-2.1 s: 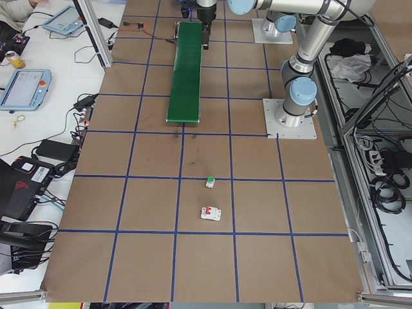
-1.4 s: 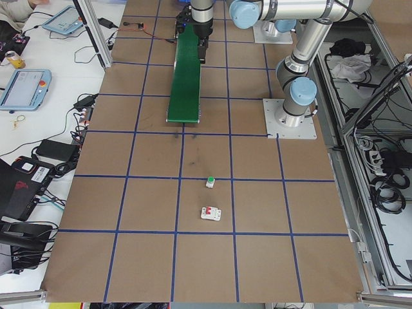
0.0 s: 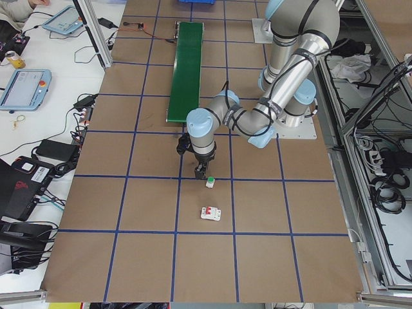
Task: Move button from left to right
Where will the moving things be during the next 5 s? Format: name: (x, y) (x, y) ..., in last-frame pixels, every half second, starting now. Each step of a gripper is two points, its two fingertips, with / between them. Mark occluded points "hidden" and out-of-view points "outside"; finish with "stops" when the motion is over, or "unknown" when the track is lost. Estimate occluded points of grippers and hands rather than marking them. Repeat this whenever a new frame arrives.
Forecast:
green push button with white base: (210, 182) (210, 182) (210, 182) (210, 182) hidden hidden (196, 134) (189, 113) (185, 105) (183, 108) (181, 110)
black robot gripper: (199, 179)/(203, 174) (202, 188)/(208, 183) (204, 194)/(210, 189) (204, 196)/(210, 191) (204, 194)/(210, 190) (202, 175)/(207, 172) (198, 144)/(201, 140) (191, 117)/(192, 113) (186, 108)/(187, 105) (184, 112)/(185, 108) (182, 115)/(183, 111)

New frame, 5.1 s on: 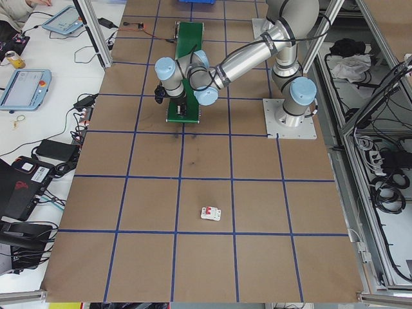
green push button with white base: (181, 111) (182, 104) (183, 97) (184, 89) (185, 82) (185, 75) (186, 68) (187, 62) (187, 55) (188, 50) hidden
black robot gripper: (182, 115)/(183, 111) (185, 99)/(186, 95) (188, 83)/(189, 79) (190, 75)/(191, 71) (192, 73)/(192, 69) (192, 72)/(192, 68) (192, 73)/(192, 69) (192, 74)/(192, 70) (192, 72)/(192, 68) (191, 68)/(191, 64) (191, 66)/(191, 63)

